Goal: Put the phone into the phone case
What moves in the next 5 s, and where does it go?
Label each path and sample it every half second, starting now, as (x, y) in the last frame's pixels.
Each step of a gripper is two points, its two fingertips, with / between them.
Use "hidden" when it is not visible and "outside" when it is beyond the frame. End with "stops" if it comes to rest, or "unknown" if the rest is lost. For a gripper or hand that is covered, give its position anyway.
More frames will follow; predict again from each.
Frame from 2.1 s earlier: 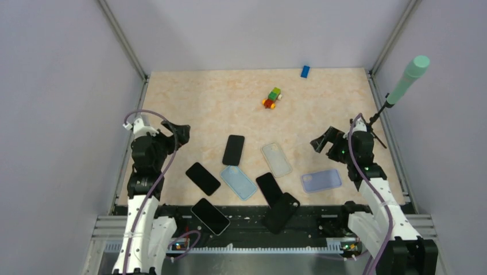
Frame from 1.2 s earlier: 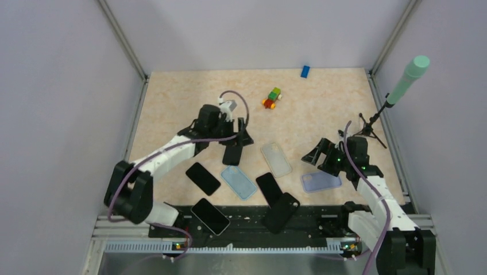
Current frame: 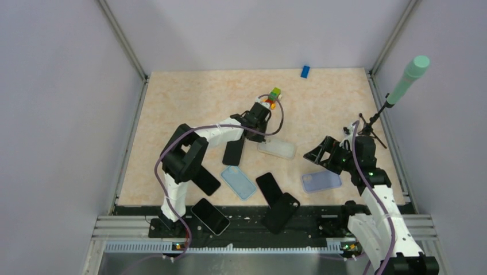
black phone: (234, 150) (234, 150) (234, 150) (234, 150) (237, 151) (242, 153) (236, 145) (235, 139) (244, 142) (247, 145) (252, 155)
clear phone case: (276, 147) (270, 136) stops
robot's left gripper: (260, 139)/(260, 139) (249, 133)/(261, 133) (219, 134)/(233, 130) (220, 151)/(227, 143) (231, 151)/(236, 146) (242, 156)/(244, 154) (238, 148)/(238, 148) (234, 145)/(234, 145) (247, 143)/(247, 142) (233, 142)/(244, 142) (227, 149)/(242, 155)
robot's right gripper: (305, 155)/(319, 162) (305, 155)/(319, 162) (291, 159)/(301, 164) (268, 161)/(276, 166) (254, 157)/(258, 160) (244, 158)/(247, 160) (247, 152)/(251, 153) (254, 159)/(259, 160) (246, 159)/(247, 159) (251, 163)/(252, 163) (273, 183)/(273, 183)

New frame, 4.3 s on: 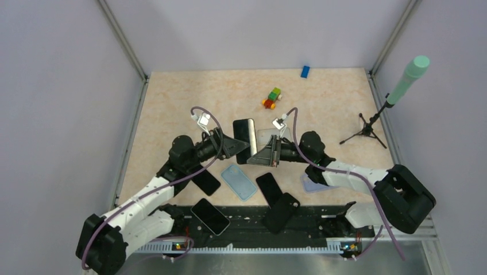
black phone: (245, 141) (250, 151) (255, 160) (260, 170) (258, 156) (257, 147) (259, 152) (266, 158) (282, 165) (290, 169) (289, 168)
robot's left gripper: (243, 144)/(248, 143) (221, 146)/(237, 149) (245, 161)/(252, 167) (254, 167)/(254, 168) (245, 157)/(246, 157) (247, 148)/(247, 148) (249, 149)/(249, 149) (239, 141)/(251, 140) (249, 141)/(259, 139) (255, 138)/(260, 137) (253, 143)/(253, 143)
robot's right gripper: (247, 161)/(247, 161) (269, 173)/(269, 173) (272, 191)/(272, 190) (269, 190)/(272, 184) (268, 174)/(275, 170) (271, 159)/(273, 157) (269, 152)/(269, 151) (277, 158)/(277, 158) (292, 168)/(292, 168) stops

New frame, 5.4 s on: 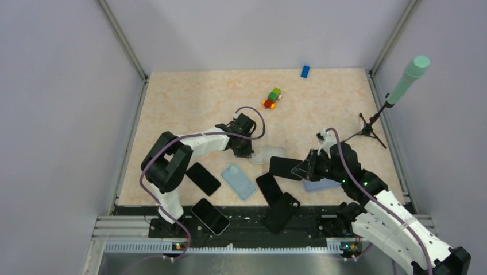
black phone: (288, 169) (282, 167) (276, 158) (273, 151) (271, 151) (269, 152) (268, 153) (266, 155) (261, 156) stops
clear phone case: (267, 155) (267, 155) (267, 156) (268, 156) (269, 156) (268, 156) (268, 156) (265, 158) (261, 158) stops
robot's right gripper: (293, 169)/(293, 169) (288, 170)/(288, 170) (284, 159)/(284, 159) (280, 146)/(280, 146) (278, 152)/(278, 152) (276, 151)/(276, 151) (275, 153)/(275, 153) (274, 158)/(275, 159) (270, 159)/(271, 160) (266, 160)/(267, 161) (264, 162)/(269, 163)

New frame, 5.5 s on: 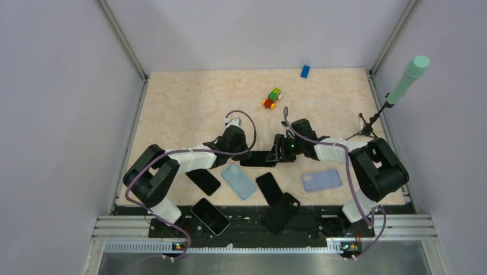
robot's left gripper: (250, 154)/(250, 154) (253, 157)/(254, 157) (260, 157)/(261, 157) (259, 156)/(260, 156) (265, 162)/(266, 162) (266, 162)/(267, 162) (265, 163)/(265, 163) (262, 159)/(262, 159) (264, 156)/(265, 156) (270, 153)/(271, 153) (270, 152)/(271, 153)
robot's right gripper: (268, 160)/(275, 161) (272, 160)/(275, 161) (273, 160)/(276, 160) (278, 163)/(283, 163) (276, 166)/(280, 167) (274, 164)/(276, 164) (276, 164)/(276, 164) (275, 157)/(281, 158) stops

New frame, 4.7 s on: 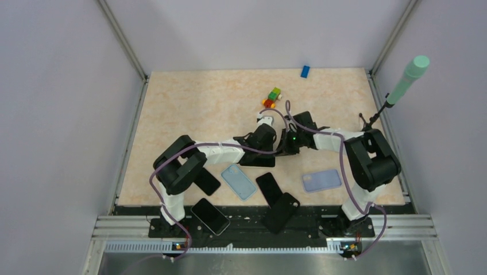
black phone: (258, 159) (258, 159) (259, 157) (259, 156) (257, 151) (264, 146) (278, 132) (282, 128) stops
clear phone case: (258, 159) (258, 159) (259, 157) (259, 156) (257, 151) (264, 146) (278, 132) (282, 128) stops
robot's left gripper: (271, 152)/(272, 152) (264, 154)/(267, 155) (230, 147)/(242, 146) (229, 157)/(239, 154) (240, 151)/(246, 149) (247, 154)/(252, 152) (271, 146)/(275, 143) (261, 146)/(267, 143) (224, 166)/(233, 165) (217, 169)/(227, 169) (221, 167)/(231, 168)
robot's right gripper: (275, 156)/(275, 156) (276, 154)/(277, 154) (277, 159)/(285, 159) (274, 168)/(281, 170) (268, 154)/(274, 156) (277, 146)/(286, 147) (281, 149)/(291, 151) (284, 164)/(294, 166) (286, 173)/(294, 176) (288, 178)/(295, 181) (288, 179)/(296, 182)

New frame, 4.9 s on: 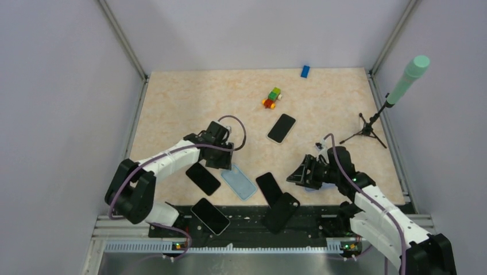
light blue phone case: (239, 182) (238, 182) (238, 167) (239, 156) (245, 155) (251, 147) stops
second black phone: (270, 190) (270, 190) (273, 188) (276, 187) (276, 187) (276, 187) (275, 186) (270, 184) (265, 181) (261, 179) (260, 179)
robot's left gripper: (220, 167)/(230, 169) (225, 165)/(231, 166) (225, 165)/(225, 165) (220, 154)/(220, 154) (228, 152)/(228, 152) (231, 143)/(233, 143) (224, 146)/(236, 144) (250, 177)/(259, 175) (268, 177)/(272, 175) (258, 168)/(266, 166) (247, 178)/(256, 177)
robot's right gripper: (288, 179)/(295, 182) (286, 174)/(294, 177) (284, 169)/(292, 172) (282, 167)/(290, 170) (282, 166)/(291, 169) (283, 167)/(291, 170) (284, 170)/(293, 173) (281, 182)/(289, 186) (271, 183)/(278, 187) (264, 177)/(270, 181) (264, 174)/(271, 177)

